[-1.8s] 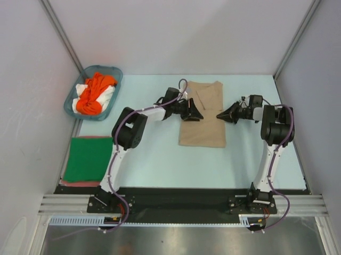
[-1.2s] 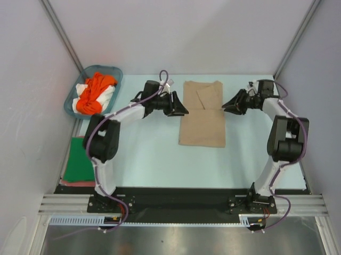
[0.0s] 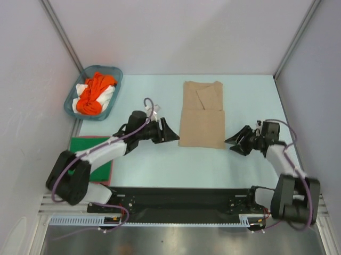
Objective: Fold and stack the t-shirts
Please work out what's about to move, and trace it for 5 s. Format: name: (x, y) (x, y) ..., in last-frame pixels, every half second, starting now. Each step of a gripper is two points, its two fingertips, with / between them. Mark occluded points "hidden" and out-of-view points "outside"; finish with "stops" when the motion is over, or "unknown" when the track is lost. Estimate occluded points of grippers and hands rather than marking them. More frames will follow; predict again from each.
tan t-shirt: (202, 115) (202, 115) (202, 115) (202, 115) (202, 115) (198, 129) (196, 141) (193, 127) (195, 121) (194, 120) (193, 119)
robot's left gripper: (173, 140)/(179, 138) (175, 150)/(179, 143) (178, 147)/(180, 140) (180, 145)/(181, 139) (181, 144)/(181, 144) (180, 163)/(180, 163) (176, 176)/(176, 176) (173, 128)/(173, 128) (173, 104)/(173, 104) (169, 104)/(169, 104) (170, 106)/(170, 106)
robot's right gripper: (225, 142)/(230, 148) (221, 147)/(223, 156) (223, 144)/(224, 150) (223, 143)/(223, 148) (223, 147)/(223, 147) (225, 156)/(225, 156) (227, 168)/(227, 168) (221, 133)/(221, 133) (213, 96)/(213, 96) (209, 94)/(209, 94) (207, 97)/(207, 97)

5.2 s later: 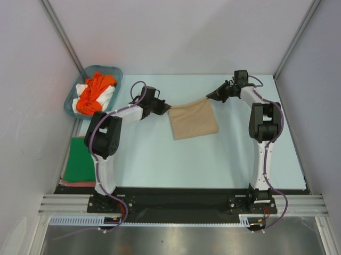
robot's left gripper: (170, 106)/(170, 106) (168, 106)/(169, 105) (168, 99)/(171, 95) (183, 107)/(184, 104) (177, 101)/(179, 98) (188, 128)/(190, 125) (177, 133)/(179, 131) (151, 129)/(155, 124) (142, 132)/(147, 124) (140, 133)/(146, 121) (153, 133)/(159, 120)
robot's right gripper: (207, 97)/(207, 97) (207, 95)/(208, 98) (214, 96)/(216, 99) (198, 99)/(198, 100) (216, 100)/(217, 102) (203, 117)/(204, 118) (219, 115)/(221, 118) (194, 129)/(204, 122) (186, 143)/(186, 133) (178, 138)/(178, 134) (180, 124)/(180, 124)

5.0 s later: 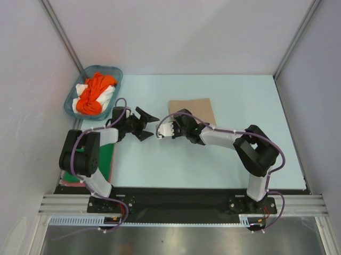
tan t-shirt: (193, 116) (192, 114) (192, 114) (191, 115) (179, 118) (147, 115) (126, 123) (108, 124) (101, 123) (94, 122) (91, 126)
robot's left gripper: (153, 133)/(159, 120) (172, 119)/(175, 105) (174, 117)/(178, 103) (177, 111)/(177, 111) (167, 106)/(167, 106) (143, 95)/(143, 95) (113, 105)/(113, 105) (93, 105)/(93, 105) (84, 103)/(84, 103) (76, 105)/(76, 105) (73, 110)/(73, 110)
robot's right gripper: (180, 124)/(180, 124) (183, 118)/(183, 118) (182, 117)/(182, 117) (182, 118)/(182, 115) (187, 126)/(198, 112) (190, 140)/(205, 125) (188, 143)/(202, 127) (187, 145)/(200, 129) (187, 146)/(200, 129) (185, 146)/(198, 130) (183, 149)/(195, 132)

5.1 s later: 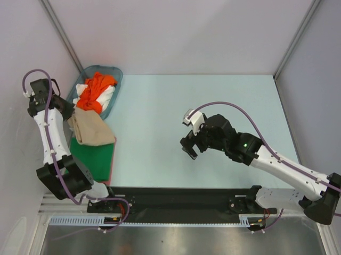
tan t-shirt: (91, 127) (91, 139) (89, 147) (87, 150) (86, 150) (86, 149) (86, 148) (88, 149) (90, 150) (91, 152) (91, 156)
robot's left gripper: (72, 113)/(72, 113) (72, 139)/(72, 139) (69, 149)/(69, 149) (74, 165)/(74, 165) (70, 160)/(70, 160) (72, 161)/(72, 161) (72, 160)/(72, 160) (72, 160)/(72, 160) (72, 164)/(72, 164) (76, 175)/(76, 175) (68, 182)/(70, 163)
robot's right gripper: (183, 148)/(195, 132) (179, 149)/(190, 133) (163, 157)/(174, 144) (154, 156)/(166, 148) (134, 149)/(140, 149) (100, 149)/(106, 150) (101, 150)/(108, 152) (103, 143)/(107, 145) (110, 141)/(110, 141) (108, 135)/(108, 135) (119, 137)/(129, 139)

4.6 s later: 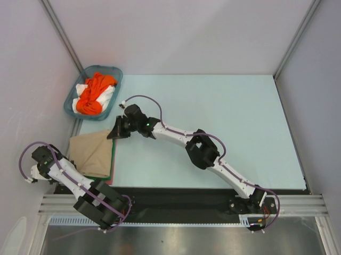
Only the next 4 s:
robot's left gripper: (75, 176)/(75, 176) (68, 175)/(71, 156) (98, 162)/(98, 162) (79, 163)/(79, 163) (70, 174)/(70, 174) (70, 185)/(70, 185) (78, 157)/(78, 157) (147, 140)/(151, 138) (167, 170)/(171, 164)
robot's right gripper: (110, 138)/(110, 138) (128, 131)/(140, 132) (150, 122)/(159, 123) (137, 132)/(144, 132) (134, 130)/(141, 130) (138, 129)/(144, 130) (150, 132)/(157, 134) (189, 141)/(196, 145) (213, 149)/(214, 156)

